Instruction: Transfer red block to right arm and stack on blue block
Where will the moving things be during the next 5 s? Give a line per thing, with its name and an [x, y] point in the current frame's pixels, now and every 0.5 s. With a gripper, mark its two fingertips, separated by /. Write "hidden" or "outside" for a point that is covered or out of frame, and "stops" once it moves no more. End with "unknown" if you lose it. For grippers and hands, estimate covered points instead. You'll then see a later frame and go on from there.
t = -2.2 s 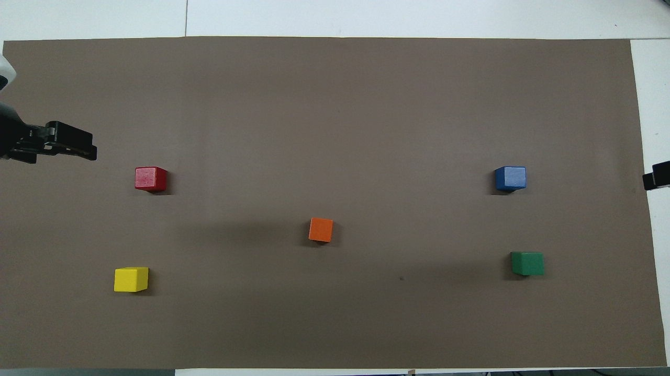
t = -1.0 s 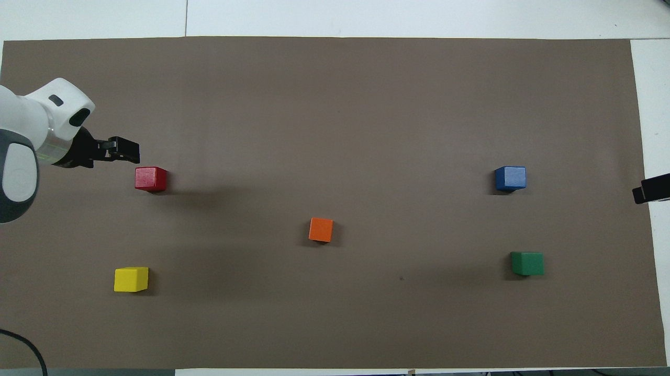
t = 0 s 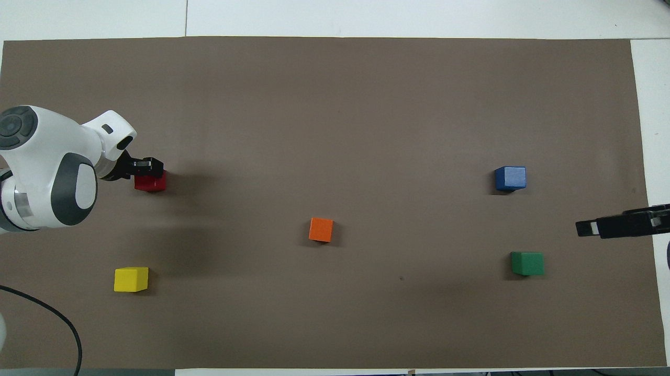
red block: [151, 179] [154, 179] [212, 191] [289, 199] [343, 201] [367, 211] [372, 216] stops
robot's left gripper: [157, 170]/[126, 172] [156, 167]/[135, 173] [195, 157]/[174, 178] [298, 177]/[288, 214] [331, 171]/[334, 208] [358, 193]/[362, 229] [362, 197]/[366, 232] [364, 200]/[368, 236] [366, 202]/[370, 237] [364, 201]/[368, 238] [316, 171]/[319, 231]
robot's right gripper: [617, 221]/[581, 228] [554, 211]/[540, 217] [510, 211]/[517, 221] [472, 221]/[499, 228] [438, 226]/[476, 235] [394, 230]/[436, 239] [375, 224]/[422, 233] [365, 222]/[414, 231] [363, 226]/[394, 232] stops

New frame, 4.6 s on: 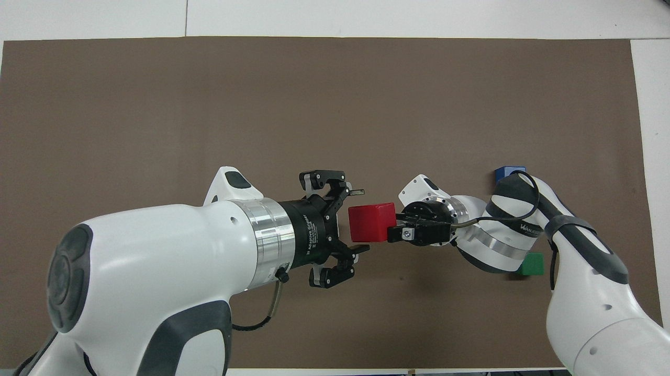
red block: [372, 222] [378, 218] [438, 220] [515, 216] [544, 189] [545, 161] [524, 159] [516, 167] stops
robot's left gripper: [359, 192]/[364, 241] [286, 158]/[289, 217] [187, 139]/[164, 182] [136, 116]/[90, 135] [99, 115]/[42, 124] [108, 153]/[49, 159] [109, 160]/[50, 167] [118, 151]/[61, 162] [114, 149]/[57, 161] [119, 149]/[63, 160] [112, 144]/[56, 156]
robot's right gripper: [360, 228]/[391, 234] [364, 226]/[395, 231] [430, 221]/[454, 226] [523, 231]/[520, 239] [568, 187]/[544, 193] [559, 158]/[531, 166] [542, 162]/[515, 164] [531, 173]/[506, 176] stops

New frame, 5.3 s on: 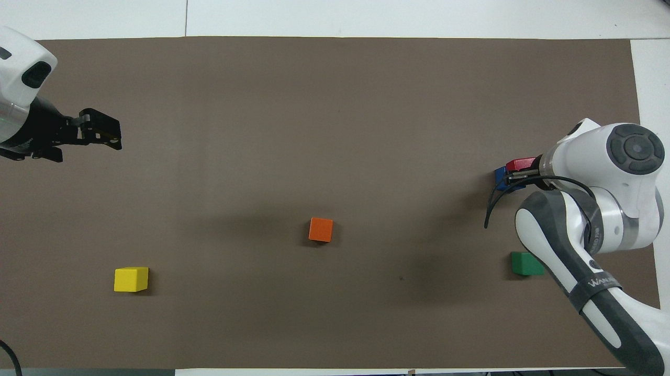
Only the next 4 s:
robot's right gripper: [534, 177]/[511, 179] [534, 176]/[511, 179] [537, 176]/[512, 178] [548, 173]/[508, 176] [591, 162]/[543, 167] [657, 176]/[601, 178] outside/[624, 203] outside/[619, 183] outside/[626, 169]

